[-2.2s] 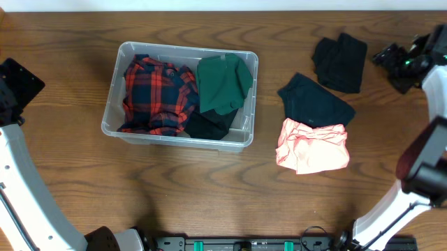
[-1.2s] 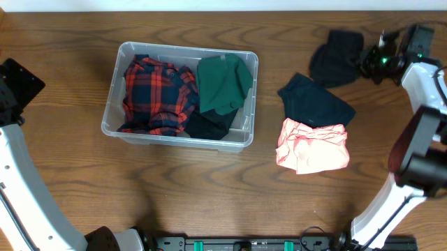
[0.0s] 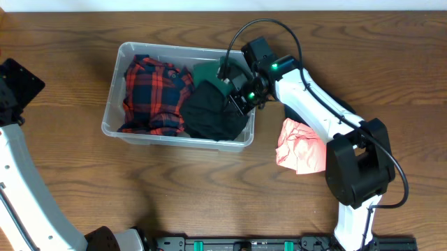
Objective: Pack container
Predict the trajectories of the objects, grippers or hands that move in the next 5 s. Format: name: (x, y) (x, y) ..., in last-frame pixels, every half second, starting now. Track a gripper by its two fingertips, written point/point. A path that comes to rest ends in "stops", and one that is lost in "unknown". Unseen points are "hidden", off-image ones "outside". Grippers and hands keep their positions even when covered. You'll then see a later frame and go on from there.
navy folded garment: (314, 103) (314, 103) (313, 103) (312, 103) (296, 94) (283, 56) (187, 59) (185, 84) (182, 98) stops
robot's right gripper: (223, 109)/(224, 109) (222, 96)/(241, 83) (329, 55)/(362, 65) (326, 97)/(347, 111) (325, 103)/(326, 103) (318, 46)/(318, 46) (205, 54)/(205, 53) (201, 98)/(203, 98) (255, 65)/(275, 64) (344, 101)/(374, 114) (319, 140)/(341, 149)

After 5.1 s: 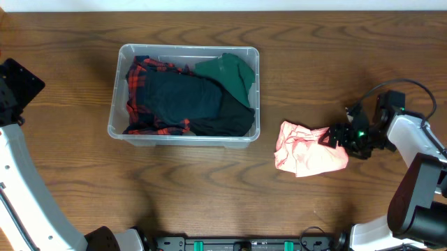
pink folded garment: (310, 150) (294, 122) (223, 52) (194, 67) (197, 70) (200, 68) stops
robot's right gripper: (320, 142)/(336, 149) (320, 101)/(320, 101) (250, 37)/(250, 37) (206, 70)/(206, 70) (215, 76)/(224, 78) (285, 24)/(315, 26) (300, 20)/(331, 25) (339, 47)/(387, 42) (358, 122)/(411, 116) (349, 159)/(399, 154) (335, 148)/(378, 144)

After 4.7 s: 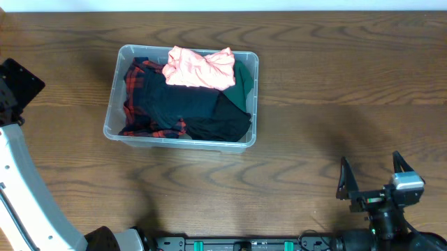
robot's left gripper: outside/(20, 84) outside/(20, 84) outside/(20, 84) outside/(20, 84) outside/(20, 84) outside/(20, 84) outside/(20, 84) outside/(35, 74) (57, 135)/(109, 123) (89, 175)/(136, 173) (108, 164)/(149, 163)
robot's right gripper: (344, 155)/(392, 151) (324, 145)/(364, 141) (319, 144)/(358, 140) stops

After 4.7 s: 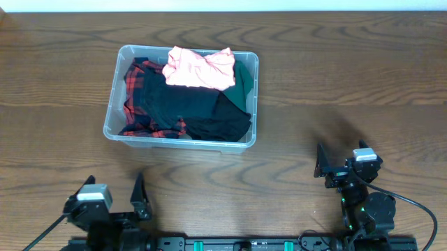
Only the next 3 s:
robot's left gripper: (97, 174)/(142, 172) (115, 162)/(154, 161) (121, 151)/(158, 150) (122, 148)/(158, 147) (121, 144)/(158, 143) stops

